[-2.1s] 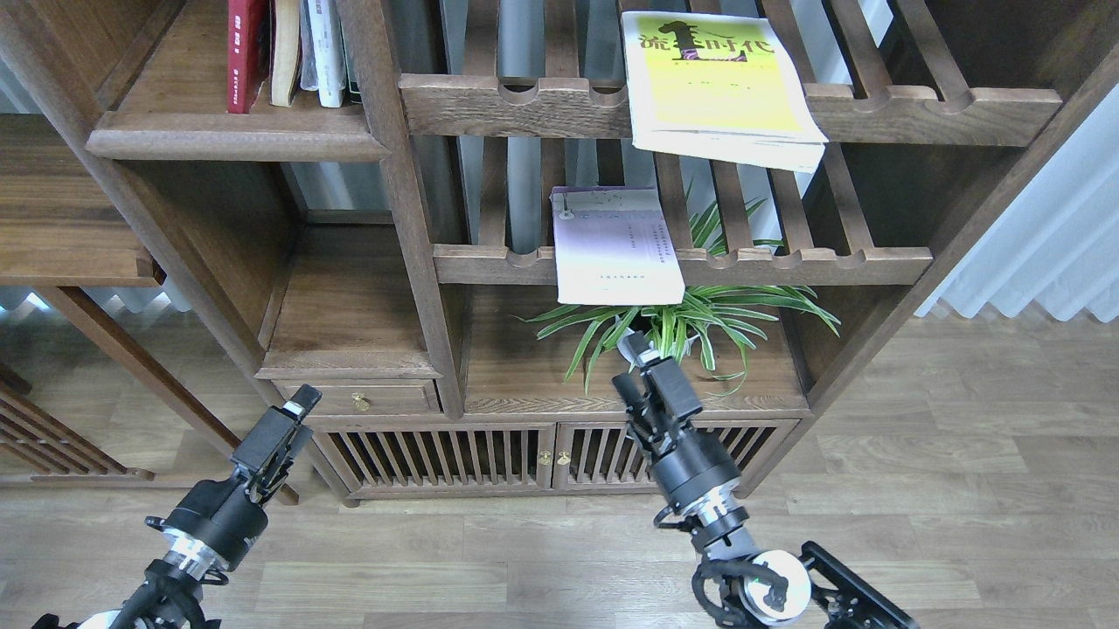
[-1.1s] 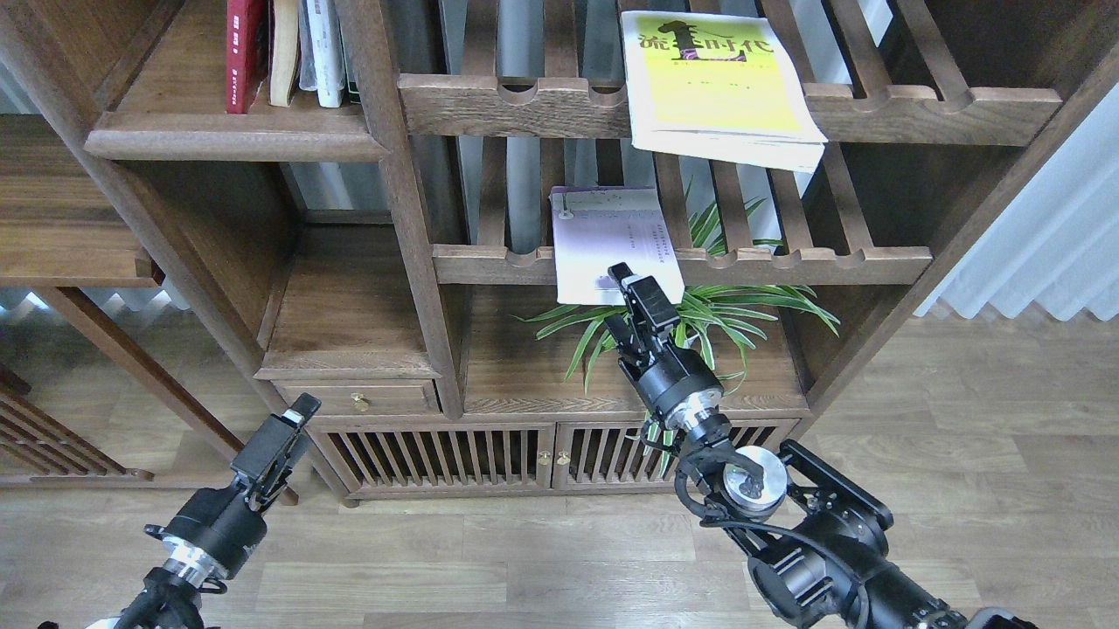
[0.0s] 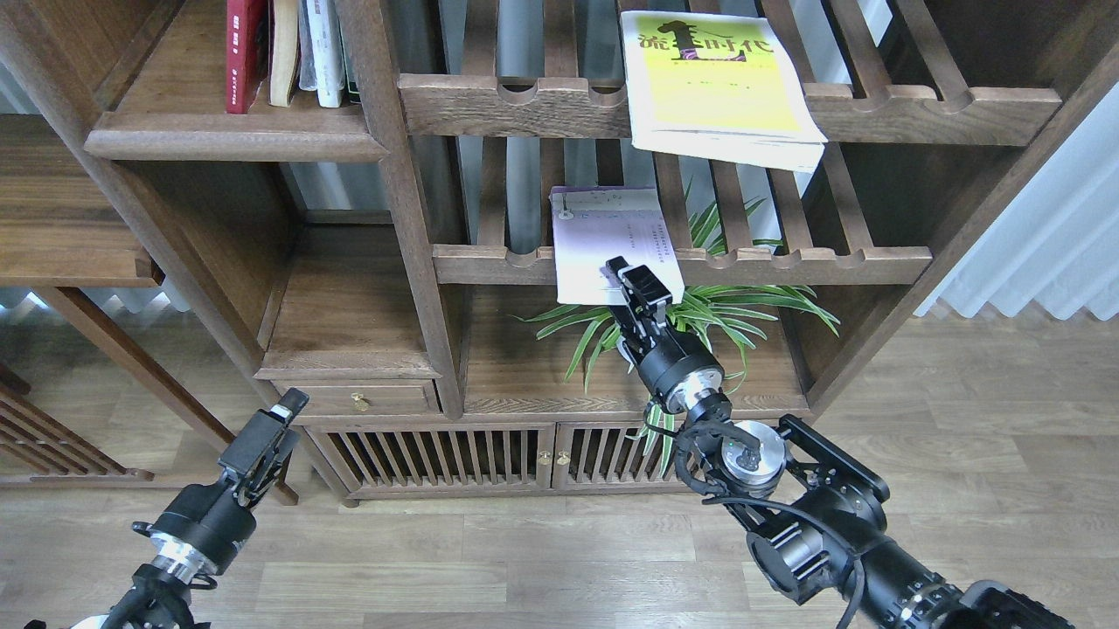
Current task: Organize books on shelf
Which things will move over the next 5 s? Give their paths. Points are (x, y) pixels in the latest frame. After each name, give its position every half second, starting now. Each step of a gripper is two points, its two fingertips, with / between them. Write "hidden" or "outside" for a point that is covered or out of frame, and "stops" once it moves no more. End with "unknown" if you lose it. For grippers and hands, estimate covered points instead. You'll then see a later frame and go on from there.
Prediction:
pale lavender book: (615, 246) (613, 243) (574, 224) (545, 277) (502, 370) (498, 381) (502, 383) (509, 381) (514, 377) stops
robot's left gripper: (271, 385)/(340, 426) (266, 386)/(336, 426) (269, 387)/(338, 428) (286, 377)/(357, 413) (321, 304)/(396, 338) (321, 276)/(397, 308) (262, 310)/(332, 340) (226, 277)/(289, 326) (352, 302)/(403, 362) (410, 299)/(467, 358) (366, 319)/(424, 370)
robot's right gripper: (633, 276)/(604, 287) (628, 263)/(625, 264) (593, 253)/(590, 254) (573, 332)/(569, 334) (532, 408)/(529, 410) (534, 417)/(530, 419) (544, 406)/(540, 409) (543, 412)/(539, 415) (544, 408)/(540, 411) (555, 399)/(551, 402) (554, 400)/(549, 403)

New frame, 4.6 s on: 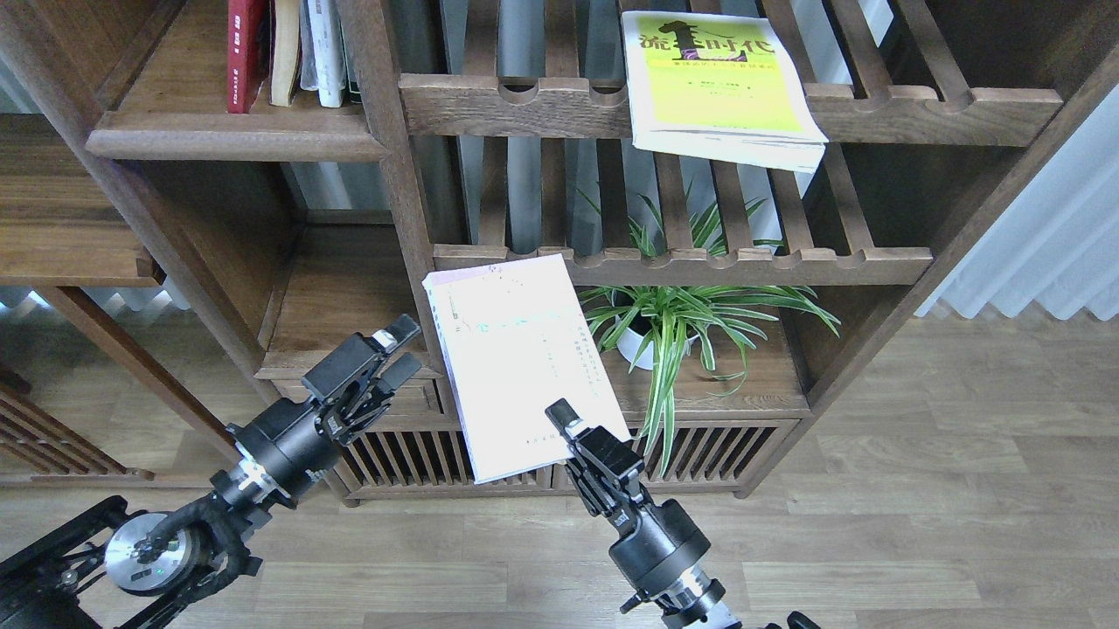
pale lavender book: (525, 367) (514, 373) (498, 383) (490, 394) (446, 389) (408, 381) (378, 380) (233, 402) (151, 320) (83, 217) (83, 112)
robot's left gripper: (394, 313)/(452, 370) (377, 316)/(434, 369) (436, 323)/(480, 375) (475, 370)/(477, 374) (428, 398)/(430, 401) (397, 358)/(400, 361) (349, 382)/(351, 384) (222, 413)/(223, 415) (99, 323)/(101, 325) (30, 184)/(32, 186) (30, 75)/(32, 77)
robot's right gripper: (555, 399)/(550, 402) (550, 402)/(545, 406) (532, 414)/(527, 418) (526, 420)/(521, 424) (558, 389)/(530, 409) (604, 368)/(537, 412) (624, 359)/(553, 401) stops

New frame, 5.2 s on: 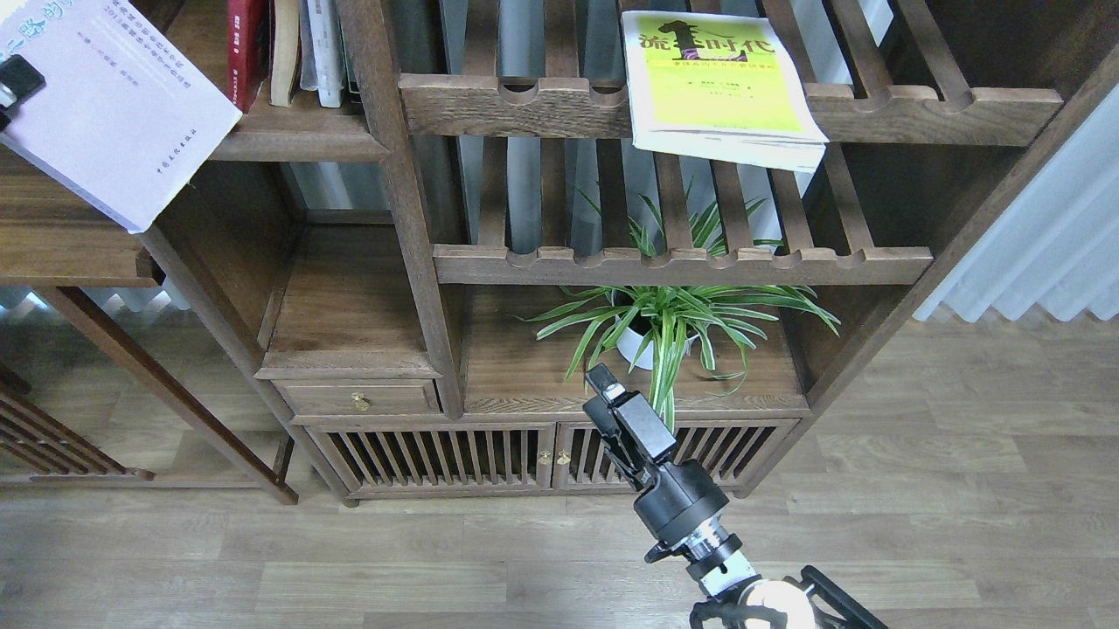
pale lavender book: (91, 84) (96, 35) (118, 9) (200, 0) (178, 0) (87, 0) (114, 0) (169, 0) (206, 3) (231, 10) (247, 16)
red book: (245, 42) (245, 42) (255, 42) (269, 40) (262, 40) (262, 40) (262, 40) (262, 40) (266, 40) (277, 39) (283, 38)
robot's left gripper: (42, 59)/(45, 62) outside outside outside outside outside outside outside outside outside outside

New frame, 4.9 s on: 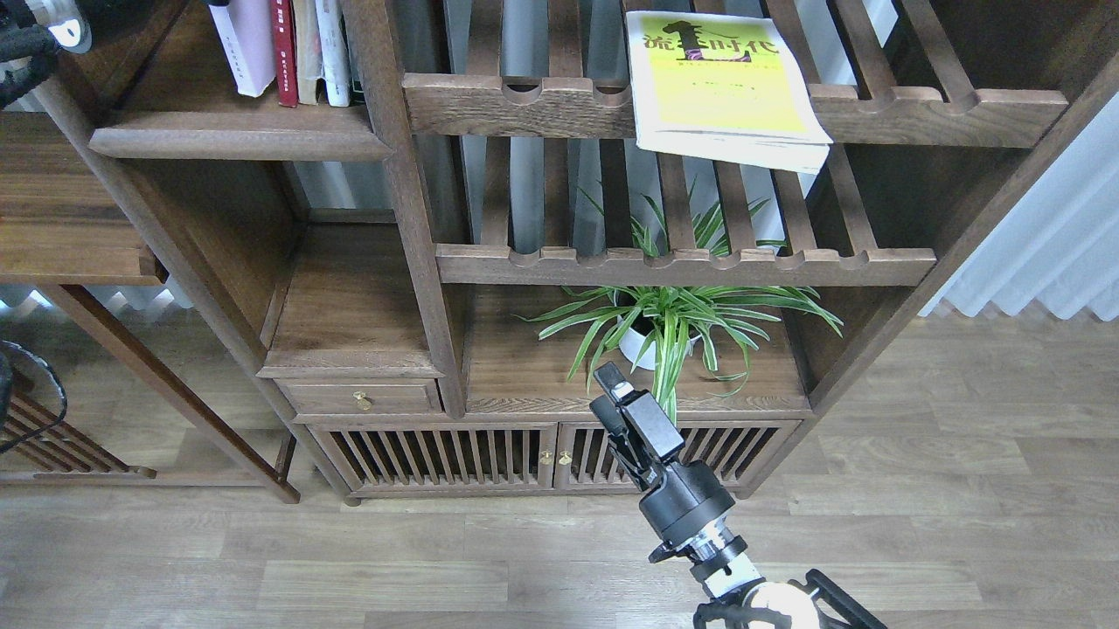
pale lavender book: (247, 14) (249, 27) (256, 30) (246, 33) stops
robot's left gripper: outside outside outside outside outside/(220, 2) outside/(284, 9) outside/(236, 27) (176, 17)/(207, 63) (179, 78)/(214, 119) (257, 274)/(282, 306) (287, 326)/(331, 380)
robot's right gripper: (634, 357)/(566, 397) (634, 361)/(567, 401) (634, 361)/(566, 401) (635, 361)/(567, 401) (635, 362)/(567, 401) (636, 364)/(568, 404) (635, 364)/(568, 404) (635, 364)/(568, 404) (641, 347)/(573, 386) (679, 285)/(602, 316) (737, 145)/(646, 171)

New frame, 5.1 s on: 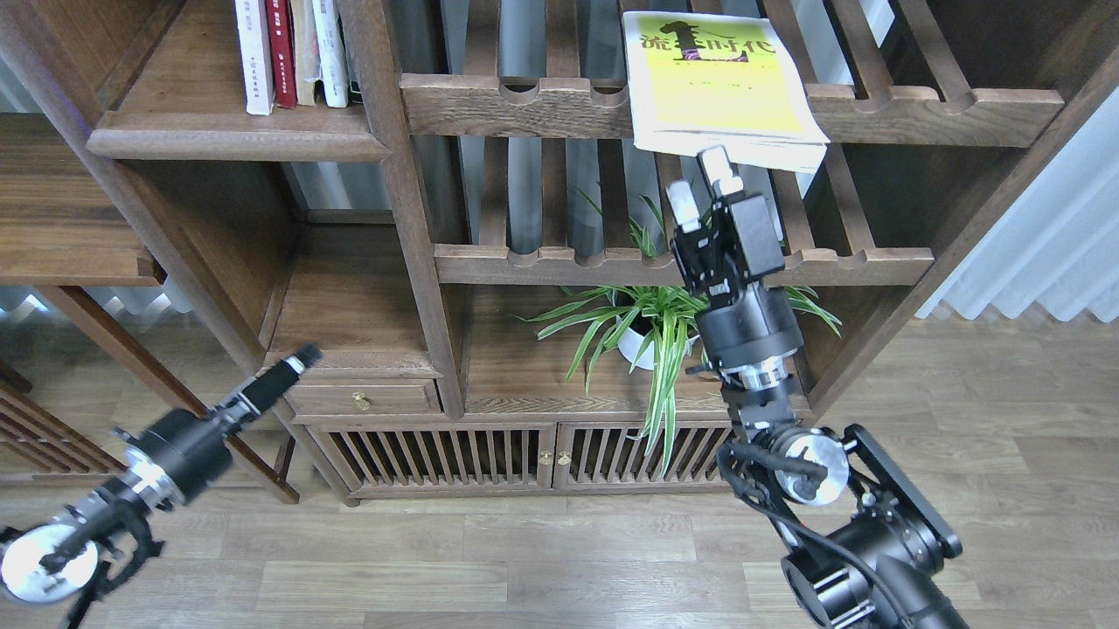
yellow-green book: (720, 89) (720, 89) (721, 89) (722, 89) (677, 99) (599, 168) (545, 259) (521, 328) (469, 383) (476, 382) (484, 381)
robot's left gripper: (297, 342)/(342, 395) (298, 372)/(342, 425) (300, 372)/(345, 425) (300, 371)/(345, 423) (291, 366)/(339, 419) (288, 368)/(339, 421) (270, 364)/(331, 409) (217, 326)/(294, 349) (286, 297)/(363, 323) (354, 299)/(424, 333) (430, 300)/(451, 312)
robot's right gripper: (738, 131)/(646, 158) (740, 111)/(649, 133) (757, 91)/(669, 110) (750, 84)/(722, 88) (725, 95)/(720, 96) (608, 194)/(604, 196) (569, 324)/(564, 326) (543, 343)/(539, 345) (491, 384)/(487, 387) stops

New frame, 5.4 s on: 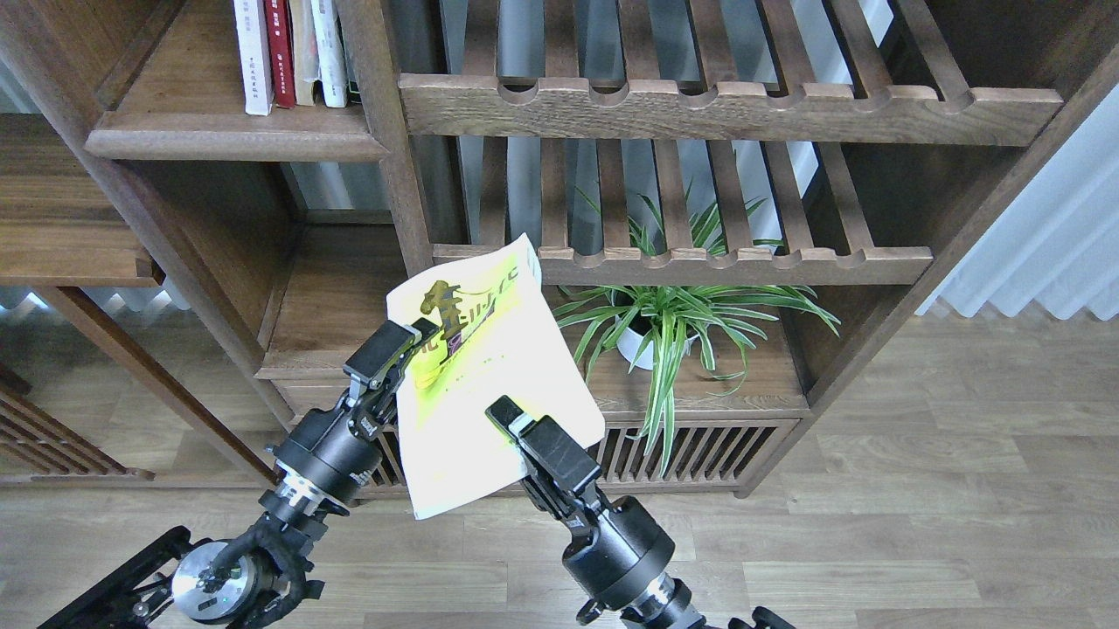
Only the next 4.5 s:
yellow-green book: (491, 381) (490, 372) (489, 363) (390, 372) (236, 371) (112, 285) (57, 138) (85, 32) (50, 0) (15, 0)
robot's left gripper: (453, 316)/(457, 318) (434, 330)/(438, 333) (429, 333)/(432, 335) (355, 394)/(357, 396) (172, 371)/(174, 373) (39, 224)/(41, 226) outside outside outside outside
robot's right gripper: (490, 387)/(485, 390) (532, 350)/(512, 364) (587, 336)/(517, 380) (655, 331)/(582, 367) (654, 337)/(581, 373) stops

